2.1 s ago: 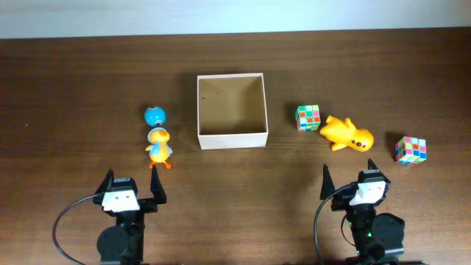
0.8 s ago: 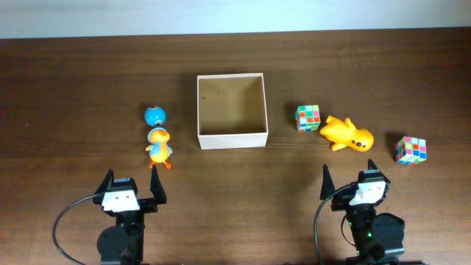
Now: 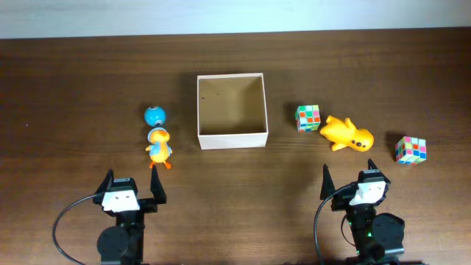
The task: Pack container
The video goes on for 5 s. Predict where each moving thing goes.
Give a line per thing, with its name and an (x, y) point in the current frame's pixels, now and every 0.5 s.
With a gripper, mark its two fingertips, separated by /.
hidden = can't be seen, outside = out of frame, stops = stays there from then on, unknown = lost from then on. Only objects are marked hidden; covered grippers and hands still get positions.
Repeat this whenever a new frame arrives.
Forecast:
yellow rubber animal toy: (347, 134) (347, 134) (347, 134) (347, 134) (347, 134) (347, 134) (347, 134) (347, 134) (347, 132) (348, 125) (348, 124)
robot's right gripper: (326, 166)/(365, 162) (321, 168)/(357, 162) (325, 161)/(363, 154) (308, 152)/(342, 140) (315, 148)/(351, 143) (319, 102)/(358, 106) (315, 90)/(354, 92) (301, 103)/(334, 101) (294, 119)/(325, 116) (297, 122)/(316, 120) (299, 122)/(314, 121)

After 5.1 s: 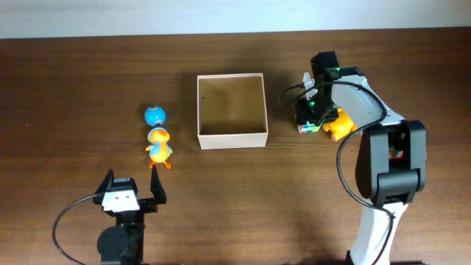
multicolored puzzle cube: (309, 120) (287, 107) (234, 93) hidden hidden hidden (213, 98) stops
yellow rubber animal toy: (348, 124) (349, 124) (349, 124) (351, 125) (353, 127) (355, 129) stops
robot's right gripper: (299, 123)/(315, 122) (296, 95)/(312, 93) (236, 83)/(247, 77) (196, 87)/(214, 80) (202, 91)/(219, 88) (201, 90)/(218, 88) (200, 90)/(220, 88) (220, 90)/(244, 87) (334, 69)/(362, 75) (409, 99)/(438, 113) (401, 148)/(425, 165)

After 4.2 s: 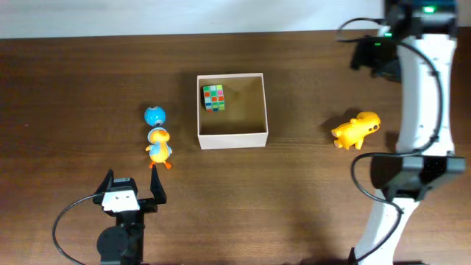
multicolored puzzle cube: hidden hidden hidden (410, 150) (409, 150) (405, 149) (398, 145) (398, 109) (323, 70) (291, 70) (270, 79)
robot's right gripper: (362, 69)/(389, 78) (415, 126)/(443, 142) (399, 143)/(423, 159) (406, 127)/(441, 142) (393, 142)/(425, 155) (392, 145)/(412, 154) (386, 140)/(401, 148) (404, 95)/(419, 105) (324, 58)/(330, 58) (216, 75)/(232, 68) (227, 94)/(243, 89)

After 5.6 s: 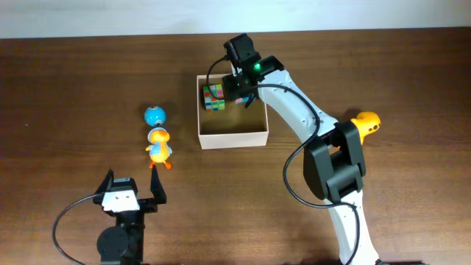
multicolored puzzle cube: (244, 91) (245, 97) (245, 97) (245, 97) (243, 97) (237, 97) (229, 97) stops
robot's right gripper: (230, 90)/(249, 85) (229, 96)/(247, 90) (243, 91)/(245, 90) (256, 89)/(256, 89) (256, 97)/(256, 97) (249, 95)/(249, 95) (240, 96)/(240, 96) (237, 96)/(239, 95) (260, 64)/(278, 59) (331, 55)/(363, 64) (349, 112)/(378, 120)

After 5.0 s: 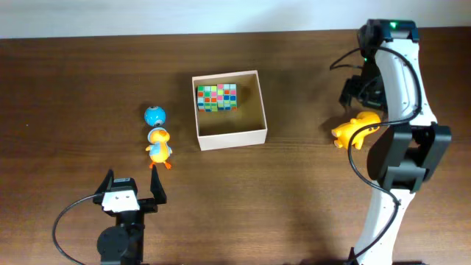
yellow rubber animal toy: (356, 130) (356, 130) (355, 126) (348, 109) (297, 72) (235, 92) (237, 87) (227, 98) (219, 114) (224, 123) (224, 124)
robot's right gripper: (349, 112)/(378, 120) (343, 127)/(360, 132) (348, 127)/(352, 128) (342, 107)/(345, 108) (295, 74)/(298, 74) (234, 98)/(235, 97) (237, 91)/(237, 91) (238, 102)/(238, 101) (229, 114)/(229, 114) (238, 133)/(224, 103) (231, 98)/(232, 62)

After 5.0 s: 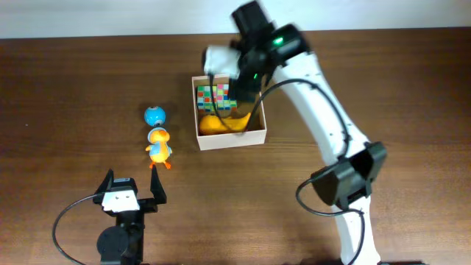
robot's left gripper: (114, 171)/(153, 167) (114, 171)/(153, 167) (114, 171)/(153, 167) (114, 171)/(153, 167) (114, 171)/(153, 167) (114, 171)/(153, 167) (113, 170)/(153, 167) (113, 170)/(153, 167) (103, 166)/(148, 165) (122, 148)/(164, 152) (138, 141)/(175, 140)
robot's right gripper: (231, 98)/(232, 62) (335, 43)/(373, 44) (373, 49)/(411, 61) stops

